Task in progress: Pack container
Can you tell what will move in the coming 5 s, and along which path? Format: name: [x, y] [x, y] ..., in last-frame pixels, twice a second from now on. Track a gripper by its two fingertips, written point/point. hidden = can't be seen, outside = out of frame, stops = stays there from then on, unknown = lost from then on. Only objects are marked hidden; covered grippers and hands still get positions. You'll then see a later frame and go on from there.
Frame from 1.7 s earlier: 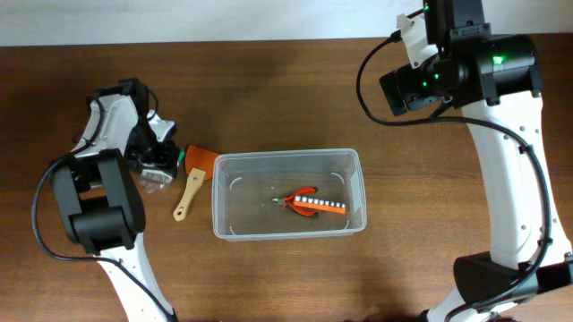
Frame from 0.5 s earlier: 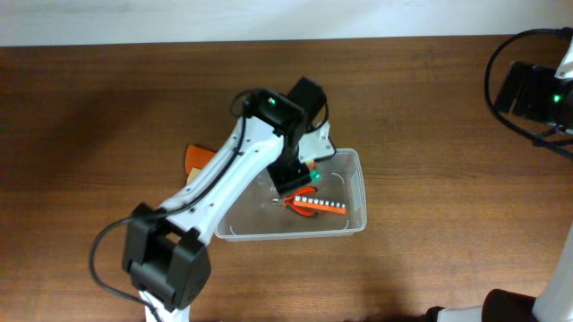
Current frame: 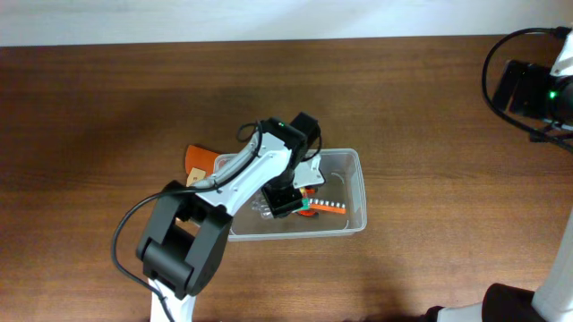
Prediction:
clear pack of colored screwdrivers: [281, 201] [268, 206] [260, 209] stops
orange scraper with wooden handle: [196, 179] [196, 179] [196, 179] [196, 179] [196, 179] [196, 179] [196, 179] [195, 178] [194, 177] [194, 177] [220, 156]
robot's left gripper: [271, 191]/[283, 215] [265, 174]/[284, 209] [173, 125]/[215, 152] [144, 156]/[186, 169] [159, 189]/[196, 201] [161, 193]/[197, 204] [173, 195]/[190, 201] [179, 197]/[186, 199] [180, 197]/[185, 199] [180, 197]/[185, 199] [168, 142]/[175, 144]

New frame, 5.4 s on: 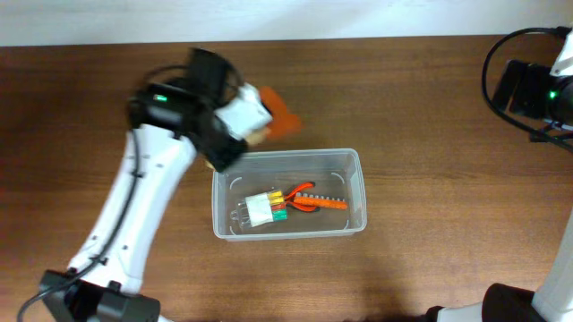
orange scraper with wooden handle: [258, 128] [294, 179] [292, 192] stops
robot's left gripper: [238, 148]/[242, 153] [269, 189]/[271, 194] [264, 195]/[273, 216] [256, 152]/[278, 186] [182, 73]/[227, 94] [132, 64]/[184, 73] [114, 107]/[171, 107] [117, 176]/[171, 170] stops
robot's right gripper: [499, 87]/[561, 102] [499, 87]/[561, 102] [499, 87]/[561, 102] [481, 88]/[543, 92] [384, 94]/[424, 58] [389, 70]/[434, 43] [430, 125]/[483, 111] [412, 201]/[464, 185] [409, 220]/[457, 204] [412, 223]/[464, 206] [418, 240]/[475, 225]

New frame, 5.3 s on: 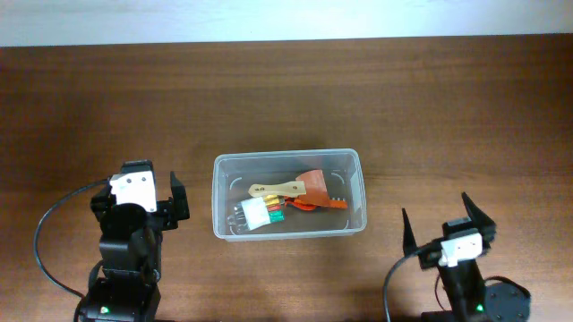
robot's left gripper: [117, 179]/[171, 173] [117, 180]/[171, 173] [117, 180]/[171, 173] [117, 180]/[171, 173] [117, 180]/[171, 173] [128, 211]/[182, 209] [145, 199]/[197, 203] [135, 207]/[184, 201] [151, 204]/[200, 205] stops
robot's right gripper: [404, 207]/[459, 192] [395, 201]/[444, 190] [406, 198]/[455, 194] stops

